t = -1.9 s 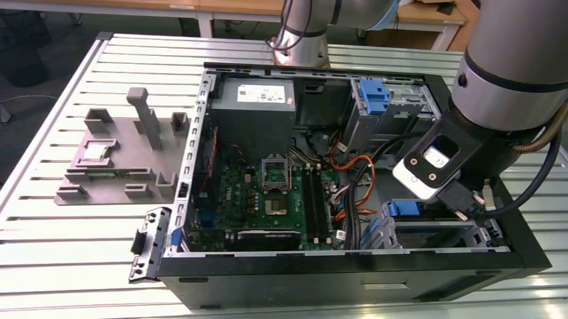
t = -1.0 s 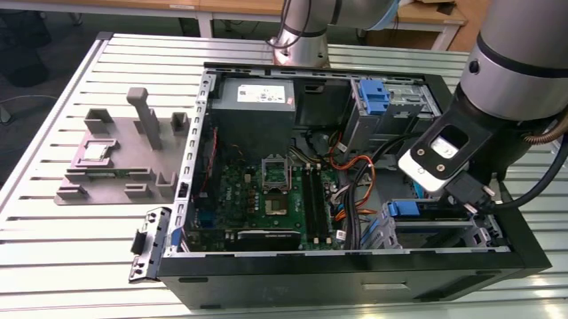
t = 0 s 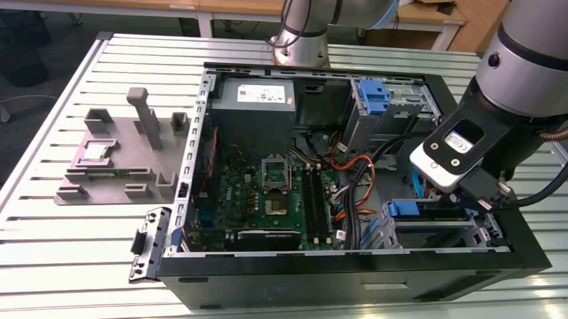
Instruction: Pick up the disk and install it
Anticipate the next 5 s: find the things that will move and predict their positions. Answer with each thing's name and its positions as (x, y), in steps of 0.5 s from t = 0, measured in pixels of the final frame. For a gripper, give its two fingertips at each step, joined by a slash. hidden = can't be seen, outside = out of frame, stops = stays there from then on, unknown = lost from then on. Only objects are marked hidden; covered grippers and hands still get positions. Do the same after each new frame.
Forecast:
gripper: (449, 203)/(445, 194) (447, 198)/(447, 198) (450, 198)/(450, 198) (450, 200)/(450, 200) (449, 201)/(449, 201) (448, 201)/(448, 201) (447, 198)/(447, 198) (453, 192)/(453, 192) stops

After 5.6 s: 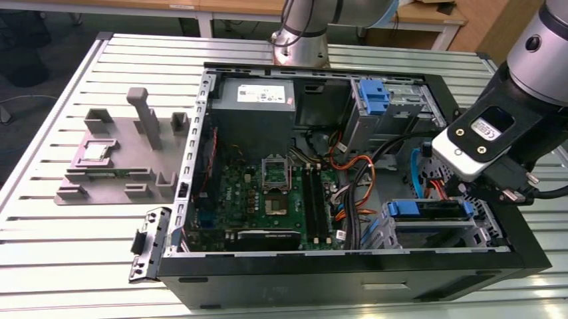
gripper: (455, 192)/(455, 192) (449, 192)/(449, 192) (441, 192)/(441, 192) (436, 192)/(436, 192) (436, 192)/(436, 192) (437, 191)/(437, 191) (441, 186)/(441, 186) (443, 183)/(442, 183) (438, 183)/(437, 182) stops

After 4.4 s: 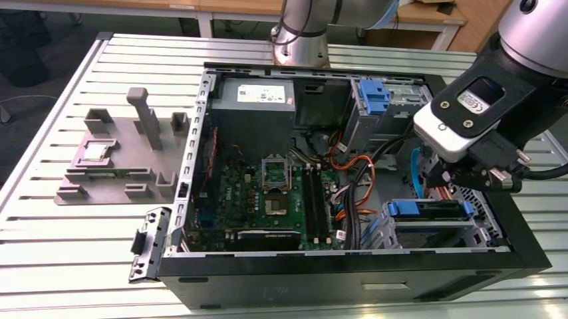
gripper: (439, 181)/(439, 181) (439, 180)/(439, 179) (439, 179)/(439, 179) (438, 178)/(438, 178) (436, 175)/(436, 175) (435, 172)/(435, 172) (434, 169)/(433, 169) (432, 166)/(432, 166) (431, 163)/(431, 163) stops

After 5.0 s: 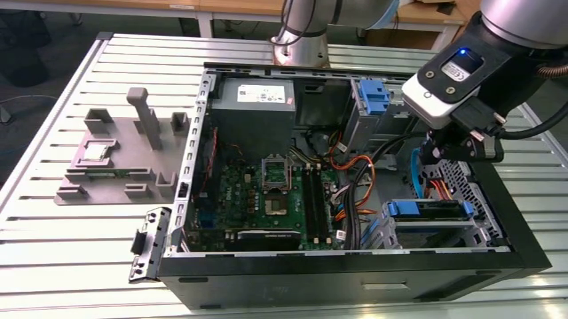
gripper: (429, 160)/(429, 160) (428, 157)/(428, 157) (427, 155)/(427, 155) (428, 150)/(428, 150) (427, 146)/(426, 146) (425, 143)/(425, 143) (425, 142)/(425, 142) (426, 143)/(425, 141) (429, 150)/(423, 137) (430, 153)/(421, 132) (432, 157)/(422, 137)

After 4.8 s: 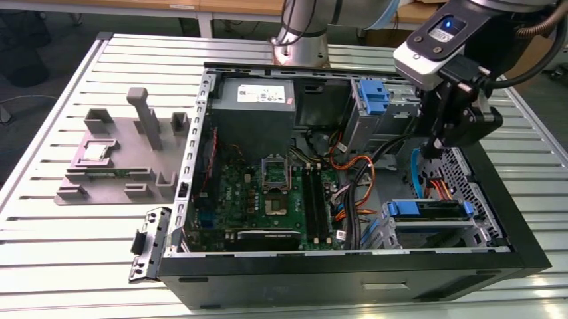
gripper: (432, 155)/(421, 135) (432, 159)/(421, 139) (431, 163)/(420, 143) (431, 167)/(421, 148) (429, 165)/(424, 156) (428, 165)/(425, 160) (429, 168)/(426, 162) (430, 171)/(426, 164) (430, 170)/(428, 167) (430, 173)/(428, 169) (430, 175)/(428, 171)

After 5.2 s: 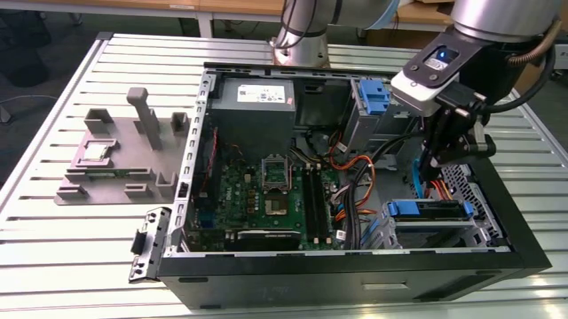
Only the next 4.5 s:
gripper: (429, 175)/(427, 171) (431, 181)/(429, 177) (433, 187)/(431, 184) (433, 189)/(431, 186) (430, 183)/(428, 180) (430, 184)/(429, 180) (432, 188)/(430, 184) (434, 193)/(433, 189) stops

